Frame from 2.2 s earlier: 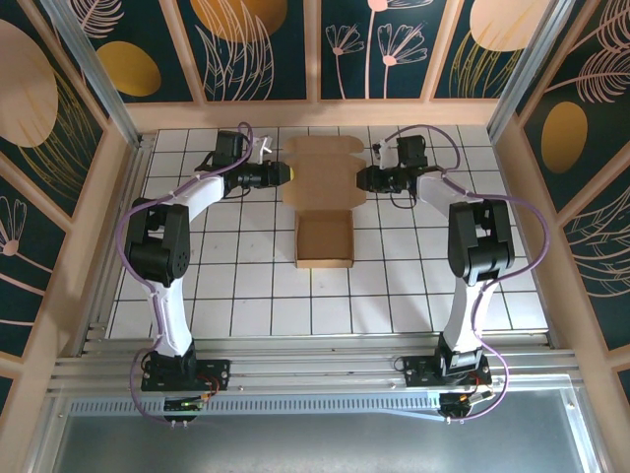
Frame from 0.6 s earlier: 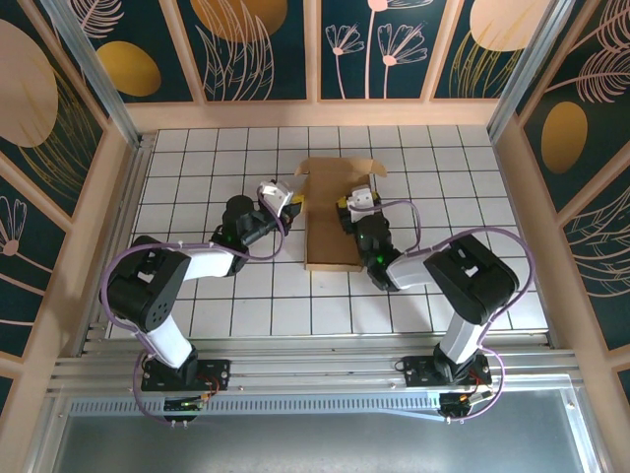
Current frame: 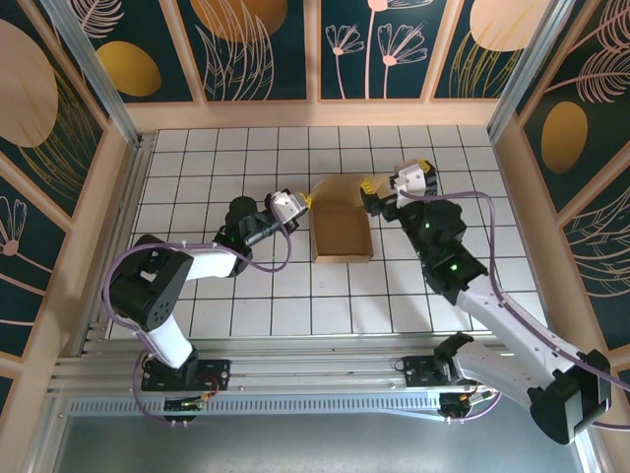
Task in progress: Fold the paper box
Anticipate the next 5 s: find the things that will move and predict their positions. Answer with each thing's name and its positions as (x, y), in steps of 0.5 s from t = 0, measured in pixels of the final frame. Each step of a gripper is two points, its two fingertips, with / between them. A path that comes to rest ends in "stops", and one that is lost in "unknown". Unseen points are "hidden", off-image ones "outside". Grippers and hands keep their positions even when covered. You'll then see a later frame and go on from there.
brown cardboard box: (341, 219) (345, 221) (346, 217) (347, 212) (348, 210) (348, 210) (348, 211) (350, 211) (358, 206) stops
robot's left gripper: (309, 198)/(309, 198) (313, 200)/(313, 200) (314, 198)/(317, 202) (283, 182)/(300, 195) (282, 149)/(292, 149) (305, 184)/(307, 184) (317, 191)/(318, 191) (325, 193)/(326, 193) (321, 211)/(322, 210) (307, 213)/(314, 212) (305, 215)/(321, 231)
robot's right gripper: (368, 180)/(408, 163) (358, 191)/(372, 161) (359, 183)/(361, 175) (361, 171)/(362, 168) (361, 175)/(361, 174) (360, 175)/(360, 174) (358, 175)/(358, 174) (356, 179)/(357, 178) (355, 195)/(356, 191) (393, 180)/(408, 167) (407, 196)/(419, 185)

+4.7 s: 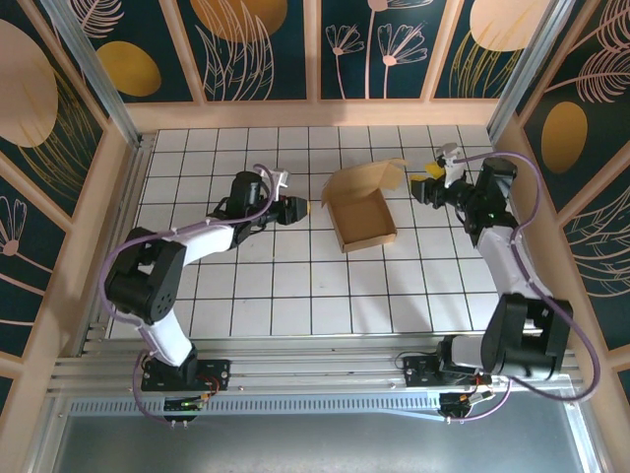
brown cardboard box: (361, 204) (361, 204) (361, 204) (361, 204) (359, 203) (355, 200) (340, 196) (342, 198) (342, 198) (339, 198) (338, 206)
robot's left gripper: (299, 203)/(309, 205) (302, 209)/(320, 231) (301, 197)/(319, 220) (302, 195)/(319, 213) (310, 189)/(323, 202) (317, 196)/(319, 197) (308, 186)/(308, 186) (309, 187)/(309, 187) (310, 188)/(310, 188) (309, 188)/(309, 188) (313, 192)/(313, 192)
robot's right gripper: (410, 177)/(424, 168) (400, 201)/(411, 188) (392, 197)/(400, 184) (393, 186)/(399, 177) (389, 186)/(391, 183) (386, 186)/(387, 184) (364, 194)/(371, 188) (380, 188)/(393, 180) (377, 186)/(378, 185) (367, 188)/(368, 188) (365, 196)/(366, 195)

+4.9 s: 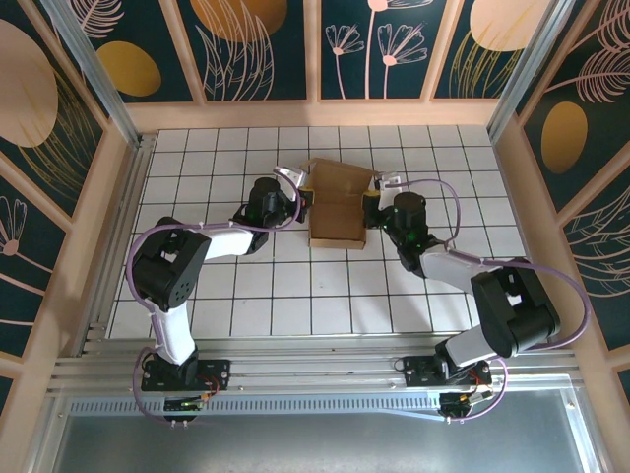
brown cardboard box: (339, 203) (338, 219) (335, 227) (335, 231) (335, 231) (335, 231) (334, 233) stops
robot's left gripper: (313, 192)/(313, 192) (310, 208)/(310, 208) (306, 224)/(313, 227) (290, 235)/(306, 240) (253, 224)/(266, 220) (277, 198)/(294, 182) (296, 220)/(315, 207) (299, 239)/(312, 231) (289, 240)/(310, 230) (290, 236)/(311, 227) (291, 236)/(314, 225)
robot's right gripper: (365, 195)/(366, 194) (364, 207)/(364, 206) (364, 227)/(364, 227) (364, 228)/(365, 227) (362, 244)/(384, 234) (398, 167)/(420, 175) (363, 214)/(383, 225) (365, 246)/(382, 252) (370, 216)/(389, 223) (355, 235)/(363, 239) (360, 231)/(364, 234)

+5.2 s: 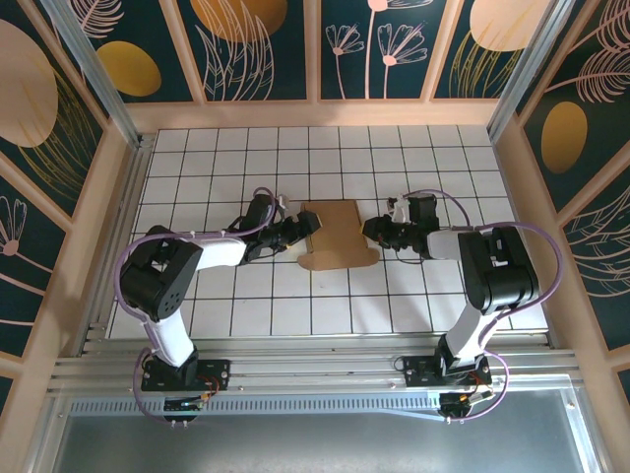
brown cardboard box: (336, 236) (337, 236) (341, 232) (347, 224) (350, 220) (350, 219) (349, 219) (339, 218) (325, 215) (317, 216) (318, 217)
robot's left gripper: (299, 236)/(318, 224) (307, 238)/(315, 226) (300, 233)/(315, 214) (304, 235)/(318, 217) (311, 206)/(327, 190) (325, 204)/(345, 190) (333, 209)/(350, 200) (322, 219)/(332, 209) (309, 221)/(315, 205) (303, 222)/(307, 206) (289, 216)/(296, 190)
robot's right gripper: (361, 230)/(364, 233) (361, 230)/(365, 233) (363, 229)/(366, 232) (372, 231)/(375, 235) (372, 234)/(376, 237) (371, 236)/(375, 240) (370, 235)/(374, 240) (369, 204)/(395, 201) (339, 261)/(356, 225) (327, 238)/(335, 217) (331, 235)/(336, 220)

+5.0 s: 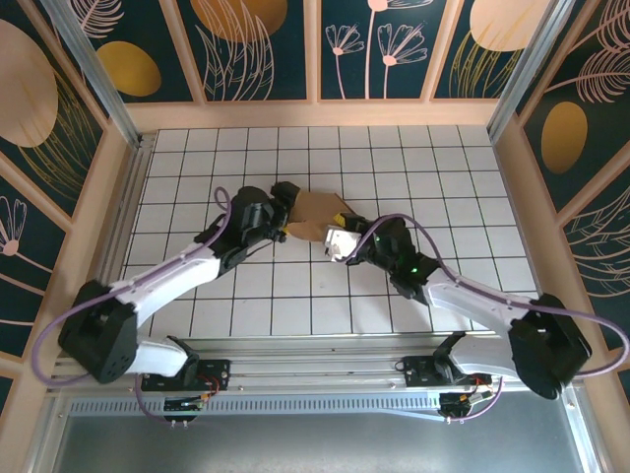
brown cardboard box: (318, 217) (333, 218) (334, 234) (334, 231) (334, 228) (335, 226) (335, 226) (335, 226) (333, 225) (329, 222) (329, 220)
robot's left gripper: (290, 217)/(297, 191) (233, 180)/(266, 193) (266, 217)/(290, 247) (264, 217)/(289, 244) (261, 195)/(289, 209) (285, 203)/(310, 213) (282, 208)/(304, 216) (289, 211)/(302, 216) (293, 214)/(299, 216) (296, 211)/(298, 212) (296, 211)/(298, 211)
robot's right gripper: (331, 235)/(336, 220) (345, 231)/(345, 216) (342, 239)/(340, 218) (336, 234)/(335, 202) (360, 204)/(373, 180) (374, 201)/(383, 189) (368, 204)/(375, 194) (368, 205)/(373, 199) (367, 203)/(369, 201) (362, 203)/(362, 202) (361, 203)/(361, 203)

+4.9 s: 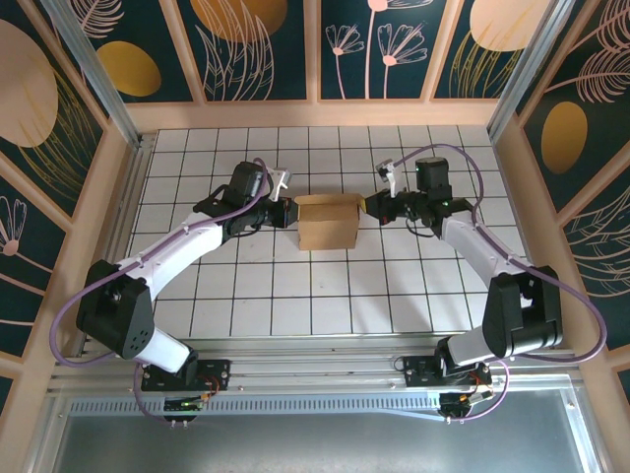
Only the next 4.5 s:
brown cardboard box: (329, 221) (328, 219) (327, 218) (326, 219) (325, 222) (322, 225) (316, 227) (312, 229) stops
robot's left gripper: (296, 211)/(298, 211) (297, 210)/(299, 210) (296, 209)/(298, 209) (296, 208)/(298, 208) (293, 214)/(296, 214) (289, 216)/(298, 216) (271, 224)/(296, 224) (261, 209)/(283, 193) (274, 218)/(286, 204) (276, 219)/(285, 208)
robot's right gripper: (361, 203)/(361, 203) (358, 198)/(358, 198) (356, 198)/(357, 198) (355, 199)/(355, 199) (353, 205)/(354, 205) (351, 210)/(352, 210) (347, 212)/(347, 212) (342, 213)/(343, 213) (342, 214)/(342, 214) (338, 225)/(348, 221)

